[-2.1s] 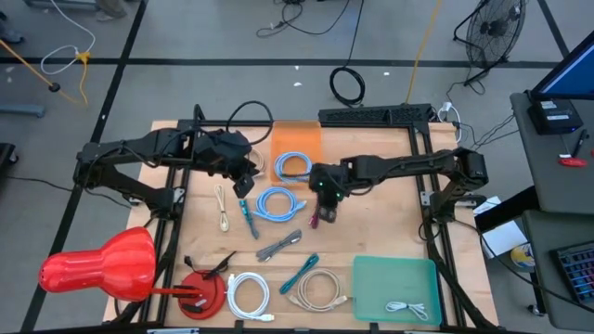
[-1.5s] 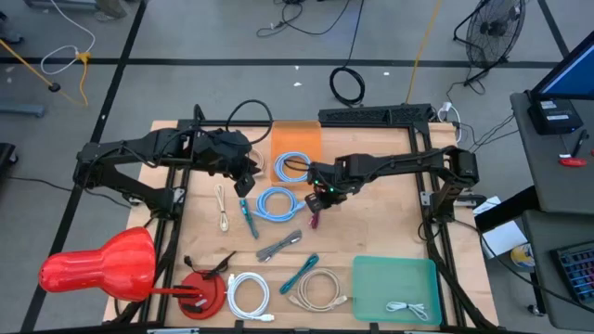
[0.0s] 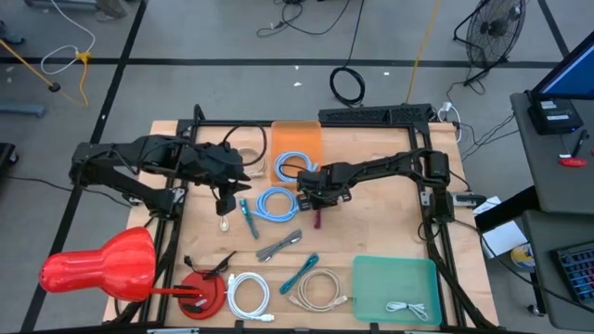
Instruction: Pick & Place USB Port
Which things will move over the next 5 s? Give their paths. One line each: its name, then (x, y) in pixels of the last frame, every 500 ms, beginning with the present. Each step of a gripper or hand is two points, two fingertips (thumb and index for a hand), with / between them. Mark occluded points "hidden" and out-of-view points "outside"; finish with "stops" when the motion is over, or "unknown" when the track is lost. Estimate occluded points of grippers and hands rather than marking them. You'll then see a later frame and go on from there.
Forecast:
maroon bundled cable: (319, 206) (342, 219) (365, 231) (407, 254) (402, 270) (398, 284) (403, 287) (402, 279) (401, 275) stops
robot's left gripper: (250, 180)/(251, 187) (250, 177)/(251, 185) (250, 174)/(252, 180) (249, 167)/(252, 171) (248, 170)/(253, 174) stops
robot's right gripper: (316, 206)/(320, 205) (319, 199)/(320, 199) (365, 235)/(365, 234) (404, 258)/(404, 257) (399, 275)/(399, 274) (402, 289)/(402, 288) (406, 292)/(406, 291) (405, 276)/(405, 275) (404, 271)/(403, 270) (402, 271)/(402, 266) (406, 286)/(405, 278)

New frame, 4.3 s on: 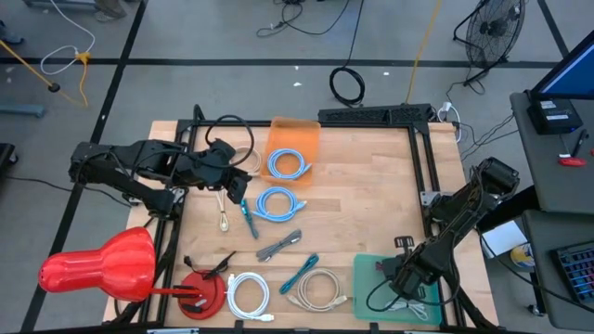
robot's left gripper: (248, 174)/(252, 178) (248, 174)/(252, 178) (248, 174)/(252, 178) (248, 173)/(252, 177) (248, 172)/(252, 176) (238, 191)/(243, 195) (260, 194)/(267, 200) (257, 195)/(267, 202) (258, 191)/(268, 198) (258, 197)/(266, 202) (262, 207)/(263, 207)
robot's right gripper: (403, 270)/(403, 269) (405, 278)/(404, 270) (395, 290)/(394, 282) (348, 252)/(349, 246) (322, 208)/(325, 204) (317, 195)/(320, 192) (317, 197)/(320, 194) (322, 208)/(324, 204) (325, 205)/(327, 201) stops

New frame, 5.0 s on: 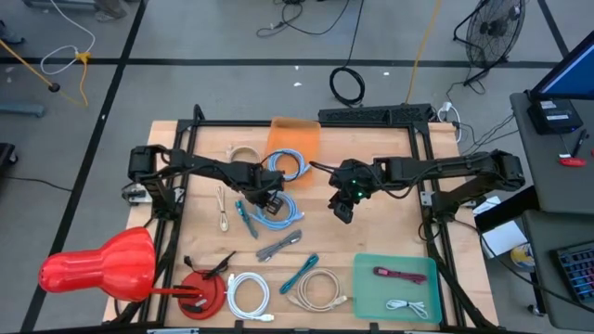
blue coiled cable: (277, 211) (279, 206) (293, 139) (295, 137) (293, 133) (294, 138) stops
robot's left gripper: (262, 207)/(263, 207) (266, 195)/(267, 195) (277, 131)/(279, 132) (283, 128)/(284, 129) (282, 124)/(283, 125) (283, 130)/(283, 130) stops
robot's right gripper: (328, 206)/(330, 202) (328, 204)/(330, 199) (328, 201)/(329, 197) (322, 184)/(325, 181) (315, 174)/(318, 171) stops

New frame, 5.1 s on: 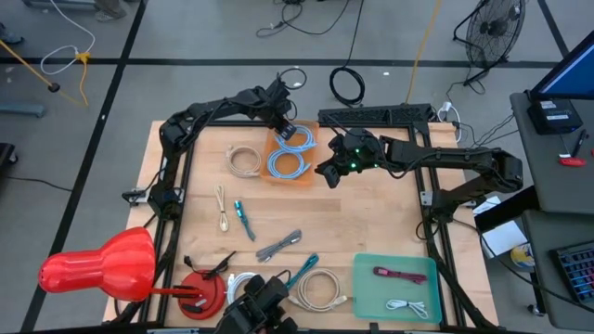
robot's left gripper: (284, 128)/(287, 130) (289, 136)/(290, 141) (291, 144)/(291, 150) (289, 148)/(289, 154) (292, 144)/(293, 150) (292, 146)/(292, 152) (293, 145)/(293, 145) stops

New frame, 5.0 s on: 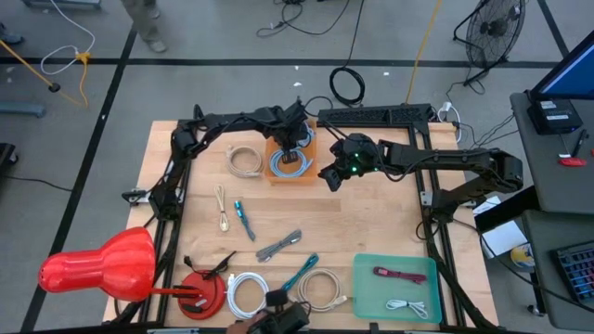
human hand: (265, 326)/(262, 313) (265, 325)/(261, 309) (264, 325)/(258, 308) (264, 325)/(258, 308) (266, 324)/(260, 305) (265, 324)/(258, 305) (264, 324)/(257, 305) (257, 326)/(250, 309) (255, 328)/(247, 312) (259, 326)/(250, 310) (262, 324)/(252, 308)
robot's left gripper: (291, 143)/(291, 143) (291, 138)/(292, 142) (288, 136)/(290, 144) (288, 136)/(290, 145) (290, 130)/(293, 141) (290, 130)/(293, 141) (286, 131)/(290, 142) (279, 135)/(283, 145) (276, 138)/(280, 148) (283, 119)/(288, 129) (280, 111)/(280, 111)

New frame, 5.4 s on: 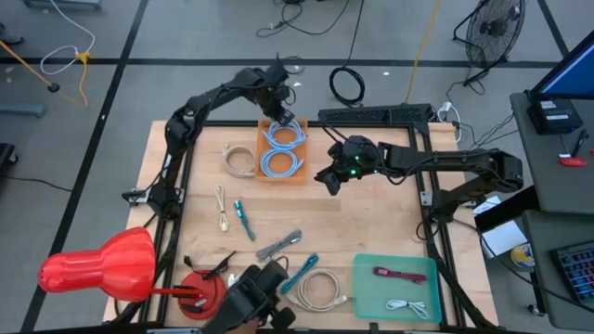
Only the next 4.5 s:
robot's left gripper: (281, 119)/(281, 120) (276, 126)/(276, 126) (276, 125)/(276, 125) (272, 119)/(272, 119) (275, 120)/(275, 120) (277, 126)/(277, 126) (274, 126)/(274, 126) (294, 146)/(294, 146) (287, 145)/(287, 145) (282, 152)/(282, 152)

